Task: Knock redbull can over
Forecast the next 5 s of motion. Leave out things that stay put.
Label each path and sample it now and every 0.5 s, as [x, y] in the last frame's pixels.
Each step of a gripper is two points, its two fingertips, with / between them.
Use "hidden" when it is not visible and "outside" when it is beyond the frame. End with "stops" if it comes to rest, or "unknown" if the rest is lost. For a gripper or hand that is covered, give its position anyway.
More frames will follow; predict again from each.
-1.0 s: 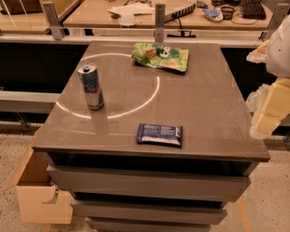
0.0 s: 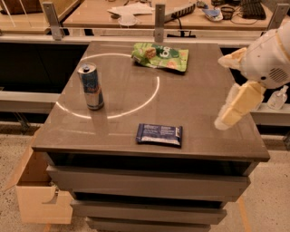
blue and silver Red Bull can: [91, 87] [91, 87] [91, 87] [91, 87] [91, 87] [91, 87] [91, 87] [92, 85] [95, 80] [109, 68] [115, 62]
robot gripper: [218, 126]/[219, 61] [205, 122]/[206, 59] [192, 118]/[193, 58] [164, 111]/[170, 55] [136, 104]/[148, 53] [110, 105]/[122, 59] [95, 106]/[105, 63] [84, 100]/[93, 67] [83, 88]/[93, 68] [98, 75]/[107, 53] [104, 69]/[113, 48]

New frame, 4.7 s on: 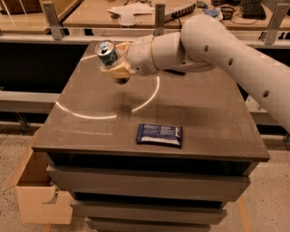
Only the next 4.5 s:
blue and silver Red Bull can: [112, 62] [116, 61] [123, 63] [131, 65] [135, 73] [135, 81] [136, 84] [135, 83] [136, 85] [137, 88]
robot gripper: [101, 69]/[110, 48] [105, 70]/[114, 48] [115, 74]/[118, 52] [128, 79]/[122, 59] [134, 88]/[124, 69] [137, 95]/[124, 78] [137, 97]/[125, 80] [137, 97]/[123, 80] [142, 97]/[114, 82] [147, 98]/[106, 85]

